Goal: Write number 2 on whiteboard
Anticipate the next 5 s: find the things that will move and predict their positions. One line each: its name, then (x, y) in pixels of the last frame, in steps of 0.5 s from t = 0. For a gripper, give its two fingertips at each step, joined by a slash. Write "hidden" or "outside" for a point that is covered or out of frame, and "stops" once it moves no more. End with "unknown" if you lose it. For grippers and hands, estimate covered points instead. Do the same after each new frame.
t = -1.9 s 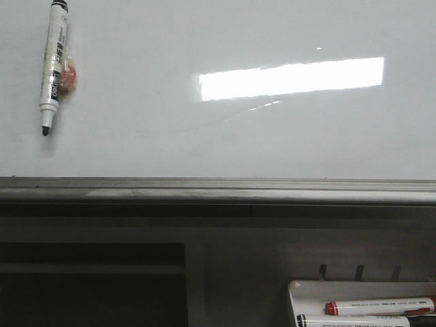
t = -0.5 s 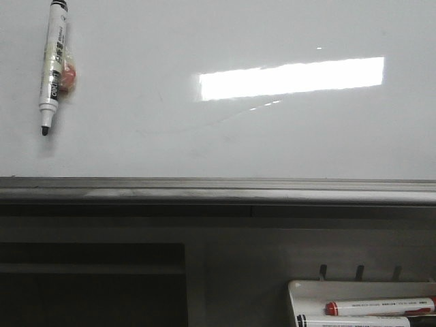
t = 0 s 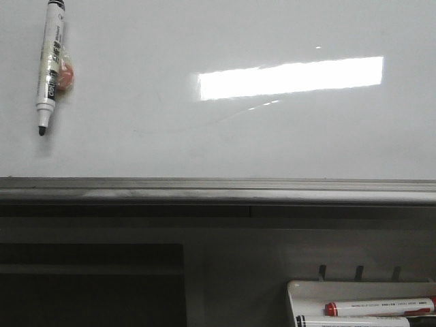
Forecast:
black marker with taped red magnet: (53, 67) (53, 67) (53, 67) (53, 67) (53, 67) (60, 66) (110, 45) (153, 108) (152, 109) (148, 116) (138, 130)
left gripper: outside outside outside (44, 71)/(3, 58) (76, 89)/(37, 65) (71, 102)/(61, 76) (97, 104)/(76, 79) (113, 178)/(101, 138) (113, 179)/(100, 139) (110, 184)/(98, 144) (102, 192)/(90, 153)
right gripper: outside outside outside outside outside outside outside (428, 24)/(435, 7) (308, 60)/(324, 32) (211, 92)/(229, 63) (166, 115)/(180, 93)

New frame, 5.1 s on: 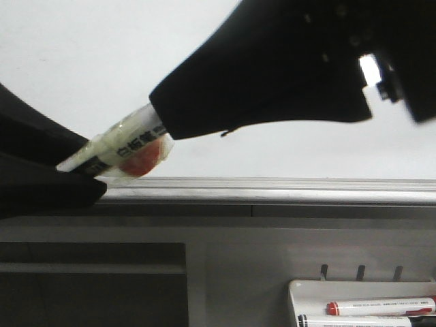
black marker with taped red magnet: (136, 132) (163, 57) (198, 55) (204, 47) (212, 52) (230, 43) (232, 14) (240, 45) (232, 76) (223, 106) (249, 114)
right gripper: (163, 118)/(177, 95) (191, 37)/(204, 23) (229, 38)/(239, 23) (235, 30)/(246, 15) (243, 35)/(253, 20) (265, 31)/(274, 23) (266, 7)/(275, 4) (263, 30)/(274, 15) (252, 65)/(267, 36) (242, 100)/(260, 57) (272, 107)/(287, 75)

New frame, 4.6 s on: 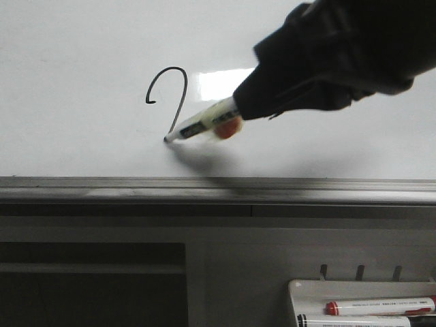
black marker with taped red magnet: (221, 112) (255, 114) (268, 112) (193, 94) (137, 81) (125, 83) (111, 86) (72, 97) (42, 108) (47, 107) (52, 106)
left gripper: outside outside outside outside outside (99, 156)/(84, 116) (93, 152)/(77, 114) (71, 147)/(54, 104) (55, 145)/(37, 99) (64, 140)/(45, 102) (74, 134)/(52, 104)
right gripper: (240, 107)/(259, 61) (280, 107)/(294, 78) (297, 104)/(308, 88) (221, 78)/(230, 61) (161, 57)/(169, 40) (148, 55)/(155, 38) (166, 47)/(173, 31) (210, 29)/(216, 15) (246, 14)/(252, 2) (249, 16)/(255, 4) (252, 19)/(258, 7)

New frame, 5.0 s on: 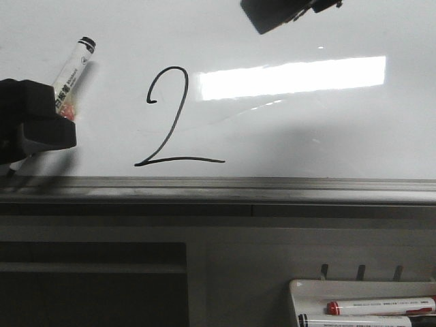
black marker with taped red magnet: (52, 106) (54, 111) (55, 115) stops
left gripper: (74, 134)/(52, 104) (73, 133)/(44, 108) (73, 132)/(36, 112) (73, 124)/(27, 102) outside outside outside outside outside outside outside

